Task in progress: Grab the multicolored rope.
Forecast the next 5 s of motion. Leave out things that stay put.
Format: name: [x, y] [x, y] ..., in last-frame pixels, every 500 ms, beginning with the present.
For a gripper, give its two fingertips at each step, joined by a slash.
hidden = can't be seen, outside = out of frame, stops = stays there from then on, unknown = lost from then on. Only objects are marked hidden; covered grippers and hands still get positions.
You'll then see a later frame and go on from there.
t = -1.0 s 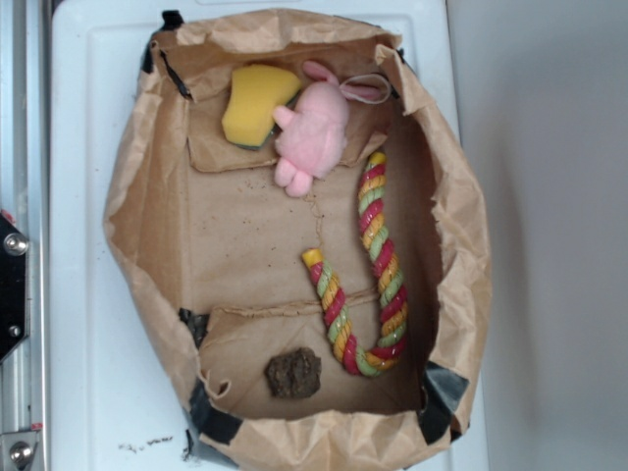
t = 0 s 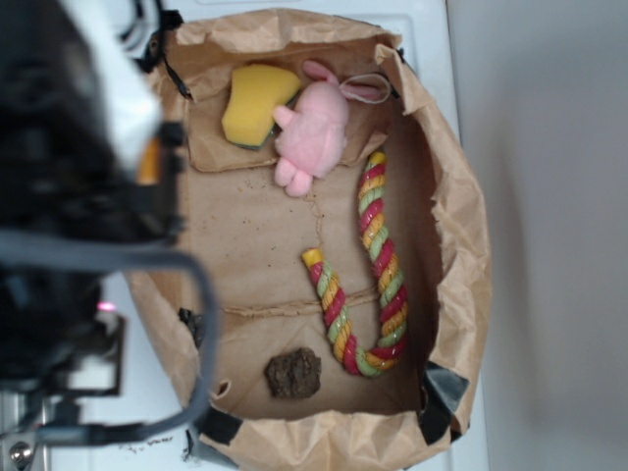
black robot gripper: [113, 309]/[132, 162] [264, 276]/[276, 141] [310, 279]/[326, 149] [330, 290]/[353, 164] [330, 286]/[383, 180] [331, 275]/[408, 197] [342, 235]/[428, 171] [351, 238]/[431, 176] [353, 238]/[432, 177] [347, 238]/[420, 182] [349, 235]/[410, 186]

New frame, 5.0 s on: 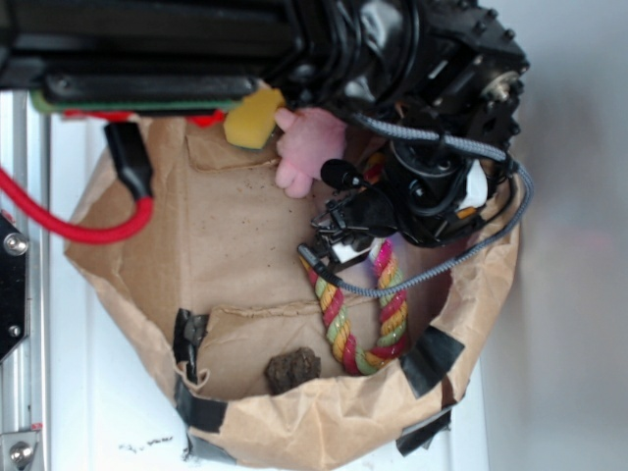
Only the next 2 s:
multicolored twisted rope: [365, 279] [369, 277] [364, 271] [359, 255] [353, 238]
black robot gripper: [349, 235]/[410, 186] [377, 217]/[400, 200] [370, 222]/[393, 205] [374, 229]/[398, 211] [378, 235]/[403, 218]

